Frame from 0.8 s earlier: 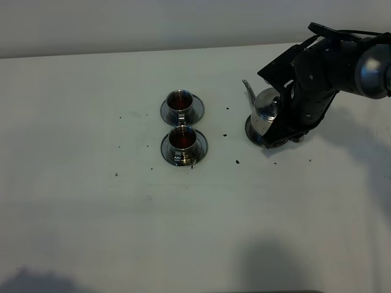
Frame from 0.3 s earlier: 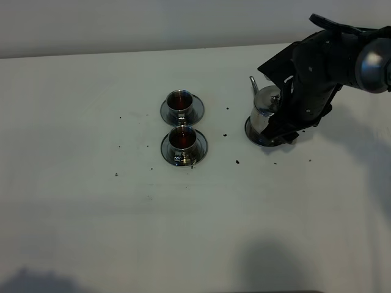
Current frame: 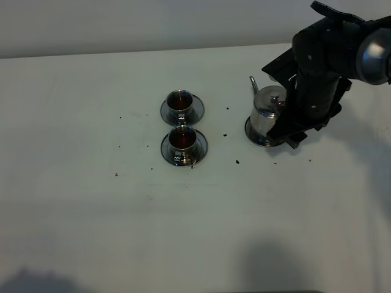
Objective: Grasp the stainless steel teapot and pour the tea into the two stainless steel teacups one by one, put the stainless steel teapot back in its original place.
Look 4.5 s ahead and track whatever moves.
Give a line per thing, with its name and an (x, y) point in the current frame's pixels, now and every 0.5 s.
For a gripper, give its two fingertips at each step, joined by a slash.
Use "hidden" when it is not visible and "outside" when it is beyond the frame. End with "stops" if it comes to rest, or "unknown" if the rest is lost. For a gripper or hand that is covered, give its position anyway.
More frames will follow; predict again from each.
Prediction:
black robot gripper: (273, 142)/(294, 146) (302, 136)/(327, 142) (368, 195)/(388, 192) outside outside outside outside outside outside outside

